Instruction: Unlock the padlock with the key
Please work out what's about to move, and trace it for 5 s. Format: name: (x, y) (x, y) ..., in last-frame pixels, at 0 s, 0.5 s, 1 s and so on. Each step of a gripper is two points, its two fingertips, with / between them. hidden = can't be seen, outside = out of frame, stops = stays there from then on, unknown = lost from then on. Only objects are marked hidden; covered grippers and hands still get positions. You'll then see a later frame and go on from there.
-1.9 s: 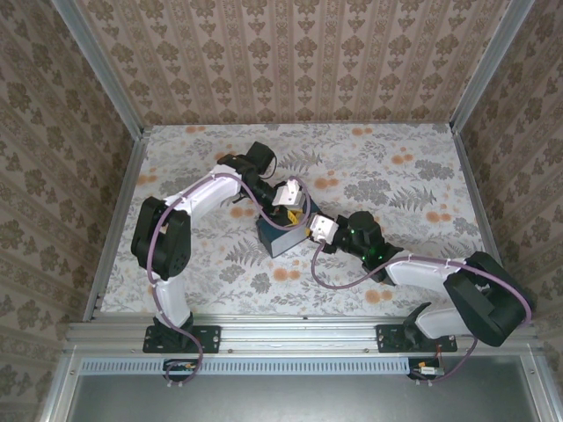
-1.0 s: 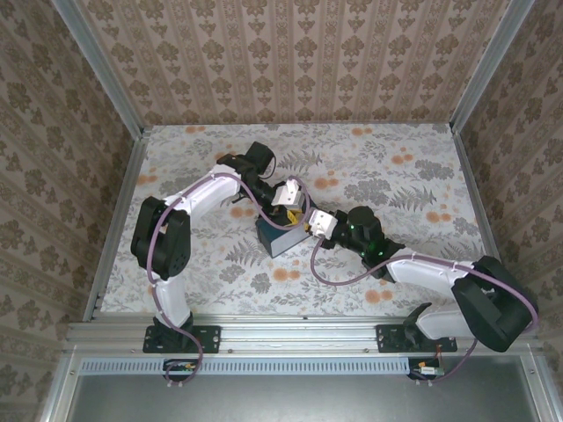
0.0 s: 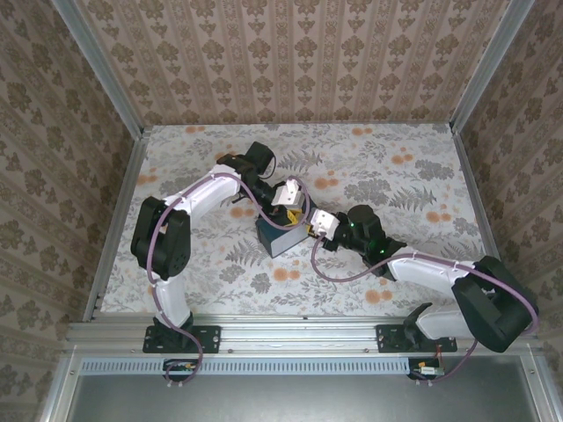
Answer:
robot's right gripper: (308, 225)/(311, 218) (305, 221)/(307, 218) (307, 218)/(307, 218) (309, 216)/(309, 216) (310, 216)/(310, 216) (310, 215)/(311, 217) (324, 206)/(328, 209) (312, 225)/(317, 215) (307, 218)/(312, 208) (304, 216)/(308, 208) (299, 218)/(301, 210)

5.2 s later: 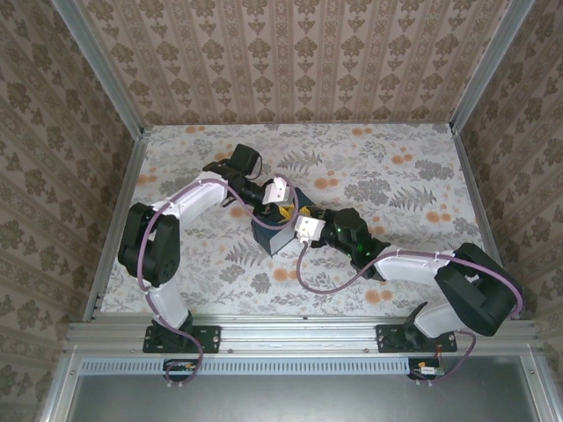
robot's right gripper: (299, 217)/(301, 211) (301, 216)/(301, 214) (303, 215)/(303, 215) (303, 215)/(303, 215) (309, 214)/(314, 207) (301, 219)/(305, 210) (301, 221)/(304, 212) (300, 222)/(302, 215) (301, 219)/(302, 217) stops

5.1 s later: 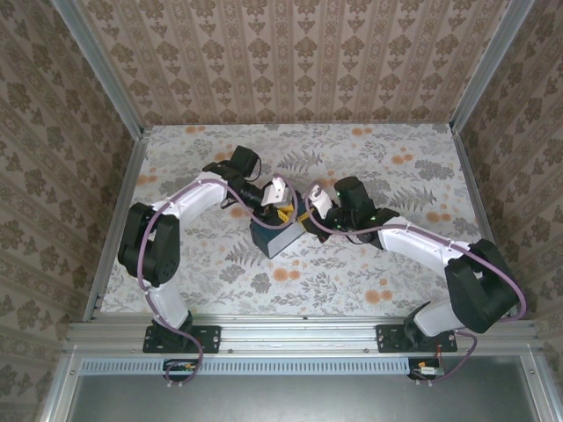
robot's left gripper: (292, 213)/(290, 221) (279, 195)/(278, 209) (279, 197)/(280, 210) (293, 206)/(292, 214) (293, 207)/(293, 210) (291, 207)/(291, 211) (291, 213)/(290, 217) stops
robot's right gripper: (300, 221)/(300, 221) (301, 220)/(301, 220) (300, 214)/(300, 214) (300, 212)/(300, 212) (300, 210)/(300, 210) (297, 210)/(297, 210) (307, 203)/(312, 204) (301, 216)/(305, 211) (296, 217)/(299, 211) (297, 216)/(299, 212) (296, 216)/(296, 215)

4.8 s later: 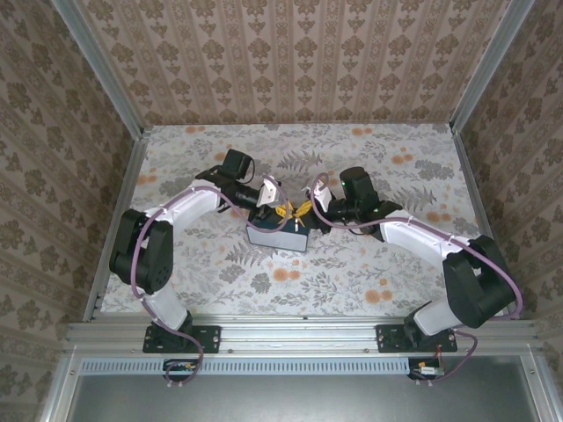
teal metal lock box: (278, 227) (278, 227) (277, 229) (279, 231) (280, 234) (282, 236) (282, 236) (282, 236) (282, 236) (290, 234) (304, 230)
silver keys on a ring: (294, 221) (294, 220) (292, 220) (292, 221) (293, 221) (294, 222) (291, 221) (290, 220) (289, 220) (295, 219) (305, 217)
robot's left gripper: (292, 214)/(292, 217) (291, 213)/(291, 216) (290, 216)/(290, 219) (293, 215)/(292, 218) (295, 204)/(294, 216) (278, 192)/(281, 203) (267, 198)/(274, 207) (269, 199)/(275, 207) stops
robot's right gripper: (296, 216)/(297, 213) (295, 214)/(295, 214) (293, 217)/(293, 217) (296, 216)/(296, 216) (300, 218)/(300, 218) (303, 215)/(307, 220) (292, 222)/(303, 217) (293, 224)/(300, 208) (289, 228)/(292, 215) (304, 224)/(305, 214) (310, 218)/(313, 211)

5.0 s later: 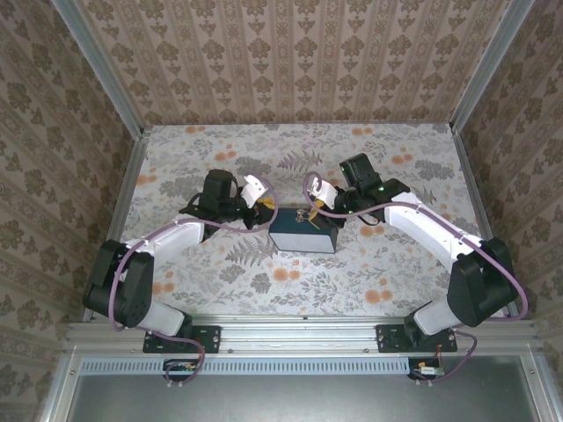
teal metal lock box: (304, 230) (302, 235) (301, 236) (301, 236) (301, 236) (302, 236) (306, 236) (309, 235) (313, 233) stops
silver keys on a ring: (305, 217) (307, 222) (314, 225) (315, 226) (310, 225) (308, 225) (311, 224) (313, 223) (315, 221) stops
robot's left gripper: (272, 202)/(276, 209) (278, 198)/(283, 205) (300, 193)/(305, 202) (309, 207)/(312, 216) (300, 214)/(304, 223) (275, 196)/(282, 204) (275, 203)/(282, 210) (279, 205)/(286, 210) (284, 204)/(292, 207) (280, 197)/(289, 199) (285, 193)/(294, 196)
robot's right gripper: (310, 218)/(313, 211) (310, 222)/(313, 211) (320, 204)/(329, 196) (336, 202)/(348, 198) (327, 214)/(339, 208) (313, 233)/(323, 222) (314, 232)/(318, 227) (319, 232)/(324, 227) (325, 226)/(331, 224) (331, 222)/(335, 221) (325, 229)/(337, 225)

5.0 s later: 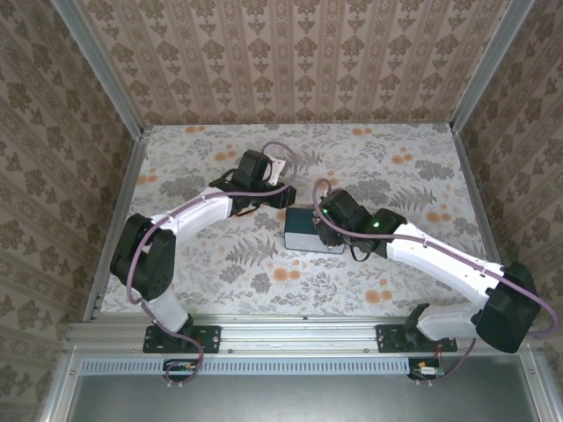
teal metal lock box: (315, 230) (314, 229) (314, 229) (317, 227) (320, 225) (326, 225) (333, 222) (339, 211) (343, 208) stops
silver keys on a ring: (317, 220) (315, 219) (315, 219) hidden hidden (329, 214) (335, 212) (336, 199) (340, 197) stops
robot's left gripper: (285, 193)/(294, 196) (285, 192)/(294, 194) (284, 191)/(292, 193) (284, 191)/(293, 193) (286, 188)/(294, 190) (299, 183)/(307, 185) (310, 197)/(315, 199) (319, 213)/(323, 214) (322, 213)/(326, 215) (300, 195)/(305, 196) (288, 190)/(294, 191)
robot's right gripper: (325, 229)/(337, 225) (321, 228)/(335, 224) (319, 229)/(336, 223) (320, 231)/(335, 226) (330, 225)/(338, 223) (339, 224)/(346, 222) (346, 222)/(354, 220) (350, 207)/(358, 206) (353, 196)/(361, 195) (380, 185)/(388, 186) (394, 219)/(410, 223)

